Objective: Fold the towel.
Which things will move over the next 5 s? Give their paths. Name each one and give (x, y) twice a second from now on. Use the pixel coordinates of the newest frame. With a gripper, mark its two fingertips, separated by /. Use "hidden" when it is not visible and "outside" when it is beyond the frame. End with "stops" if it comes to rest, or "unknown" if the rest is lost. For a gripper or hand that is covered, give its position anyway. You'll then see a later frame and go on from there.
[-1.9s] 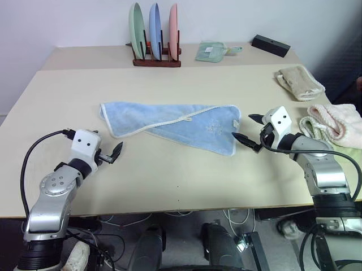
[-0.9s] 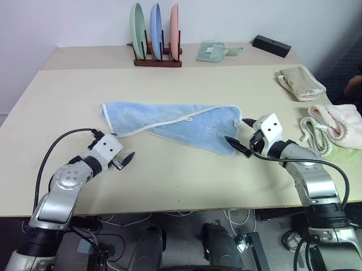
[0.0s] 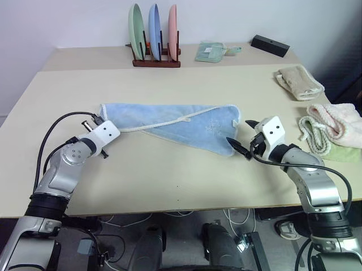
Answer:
light blue towel: (174, 125) (172, 125) (170, 126) (165, 127) (162, 128) (163, 126) (165, 58) (159, 117) (170, 130) (175, 134) (176, 133)
left gripper: (114, 130)/(117, 132) (113, 135)/(115, 136) (111, 140)/(113, 141) (103, 150)/(104, 152) (101, 154)/(103, 155) (103, 152)/(105, 154) (71, 34)/(72, 37) (82, 118)/(84, 121) (84, 126)/(85, 128) (95, 124)/(97, 126) (100, 119)/(102, 121)
right gripper: (245, 121)/(226, 137) (242, 108)/(225, 126) (239, 96)/(224, 115) (231, 101)/(219, 112) (224, 106)/(221, 110) (227, 102)/(225, 104) (265, 3)/(264, 6) (236, 115)/(235, 118) (248, 124)/(247, 128) (249, 125)/(248, 128) (246, 124)/(245, 127)

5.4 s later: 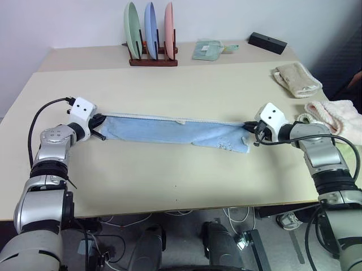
light blue towel: (176, 132) (176, 132) (176, 132) (176, 132) (188, 133) (207, 133) (194, 134) (189, 134) stops
left gripper: (105, 115)/(106, 117) (82, 107)/(100, 111) (138, 123)/(153, 139) (172, 138)/(184, 160) (177, 140)/(188, 162) (177, 137)/(189, 159) (175, 135)/(188, 156) (172, 136)/(185, 157) (166, 134)/(180, 153) (157, 137)/(172, 154) (154, 144)/(162, 150)
right gripper: (244, 123)/(242, 126) (264, 114)/(250, 129) (244, 147)/(228, 155) (229, 144)/(224, 147) (252, 140)/(251, 143) (283, 130)/(282, 133) (223, 134)/(222, 137) (208, 133)/(199, 144) (215, 126)/(209, 134) (214, 128)/(213, 130) (206, 120)/(199, 136)

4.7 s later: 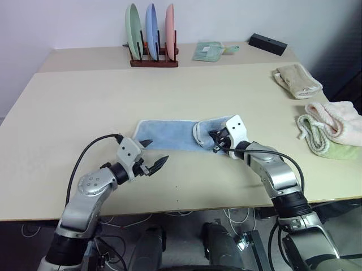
light blue towel: (188, 134) (189, 134) (188, 134) (174, 133) (160, 130) (173, 134) (171, 134) (171, 134) (170, 137) stops
left gripper: (153, 141)/(169, 156) (155, 147)/(158, 147) (144, 133)/(147, 134) (118, 125)/(120, 127) (133, 97)/(135, 99) (193, 137)/(195, 139) (146, 111)/(158, 115) (158, 116)/(161, 118) (156, 130)/(158, 131) (155, 134)/(157, 136) (153, 139)/(155, 141)
right gripper: (210, 132)/(209, 134) (204, 112)/(192, 138) (198, 123)/(188, 150) (199, 131)/(189, 158) (199, 132)/(191, 159) (205, 134)/(195, 160) (208, 131)/(204, 142) (178, 116)/(176, 119) (182, 133)/(180, 135) (180, 135)/(179, 137) (177, 136)/(178, 139)

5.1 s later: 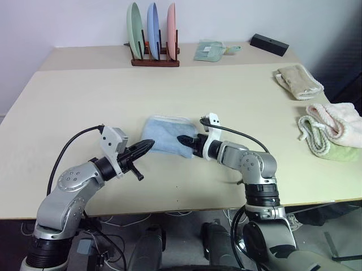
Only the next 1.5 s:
light blue towel: (169, 136) (216, 131) (275, 125) (285, 125)
left gripper: (153, 140)/(155, 142) (161, 139)/(163, 141) (173, 137)/(175, 139) (160, 126)/(162, 127)
right gripper: (177, 137)/(178, 139) (223, 133)/(222, 136) (279, 130)/(277, 133) (313, 115)/(308, 118)

